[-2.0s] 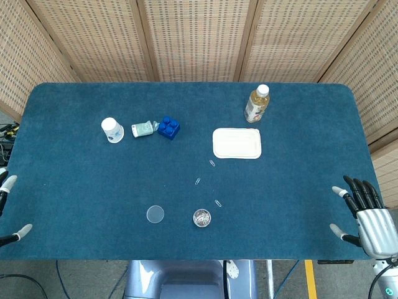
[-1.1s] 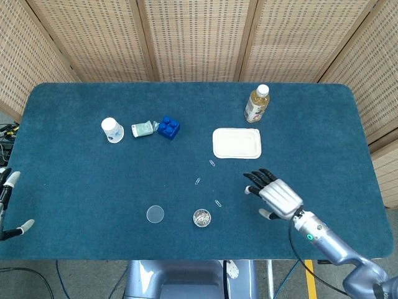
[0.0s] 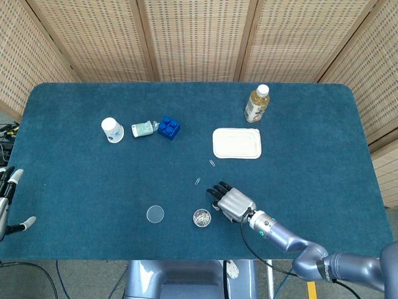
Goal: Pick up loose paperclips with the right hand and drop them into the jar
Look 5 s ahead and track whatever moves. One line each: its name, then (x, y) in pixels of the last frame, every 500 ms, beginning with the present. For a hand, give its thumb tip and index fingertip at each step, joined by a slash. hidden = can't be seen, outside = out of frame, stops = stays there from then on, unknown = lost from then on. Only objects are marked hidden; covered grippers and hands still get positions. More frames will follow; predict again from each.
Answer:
right robot hand: (223, 211)/(217, 209) (221, 204)/(216, 201) (226, 196)/(220, 192) (220, 202)/(210, 191) (218, 202)/(210, 196) (218, 200)/(212, 196) (217, 199)/(213, 196) (217, 199)/(214, 197) (215, 198)/(212, 196) (212, 198)/(210, 195) (206, 207)/(203, 205)

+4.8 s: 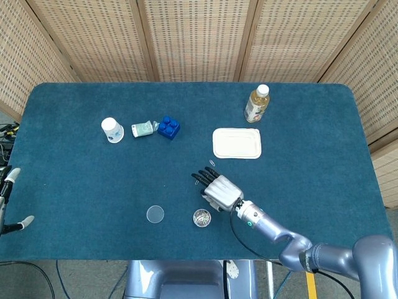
right robot hand: (209, 201)/(206, 198) (201, 217)/(198, 216) (200, 216)/(197, 214) (202, 219)/(193, 214) (206, 208)/(196, 199) (204, 195)/(196, 184) (198, 183)/(192, 176) (197, 183)/(192, 177) (198, 184)/(193, 179) (199, 184)/(195, 180) (199, 184)/(196, 181)

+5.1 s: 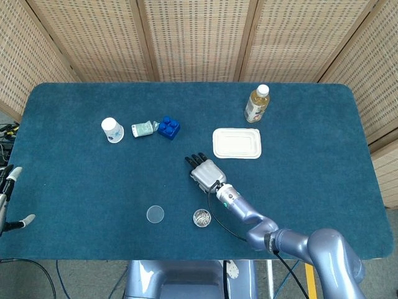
right robot hand: (199, 184)/(196, 181) (199, 184)/(196, 181) (199, 184)/(196, 181) (199, 184)/(196, 181) (198, 183)/(195, 181) (197, 183)/(195, 180) (197, 191)/(194, 188) (198, 209)/(195, 207) (195, 218)/(192, 215) (195, 220)/(192, 217) (195, 222)/(192, 216)

